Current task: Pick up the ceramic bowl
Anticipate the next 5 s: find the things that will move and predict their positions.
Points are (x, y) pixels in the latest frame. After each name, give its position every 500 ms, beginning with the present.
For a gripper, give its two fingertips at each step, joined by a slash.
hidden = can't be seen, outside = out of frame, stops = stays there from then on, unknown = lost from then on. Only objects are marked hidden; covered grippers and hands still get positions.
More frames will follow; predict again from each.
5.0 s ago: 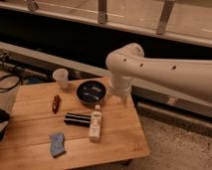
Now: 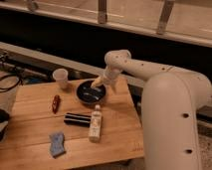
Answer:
dark ceramic bowl: (91, 93) (91, 93) (91, 93) (91, 93) (91, 93) (91, 93) (89, 93) (87, 92) (86, 89) (85, 87) (84, 85)
robot's right gripper: (93, 88)/(113, 93) (92, 91)/(112, 96) (92, 92)/(111, 96) (93, 90)/(112, 95) (93, 95)/(111, 100) (96, 97)/(106, 100) (99, 97)/(102, 98) (100, 94)/(102, 94) (99, 90)/(102, 91) (98, 88)/(101, 89) (98, 86)/(101, 87)

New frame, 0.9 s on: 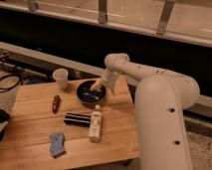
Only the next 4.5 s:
dark ceramic bowl: (91, 93) (91, 93) (91, 93) (91, 93) (89, 93) (88, 92) (87, 90) (86, 87) (84, 86) (83, 85)
robot's right gripper: (92, 91)/(112, 96) (92, 91)/(112, 95) (93, 95)/(112, 100) (95, 96)/(108, 100) (99, 98)/(102, 98) (99, 94)/(102, 95) (99, 91)/(102, 91) (99, 88)/(102, 89) (98, 86)/(101, 87) (97, 85)/(100, 86)

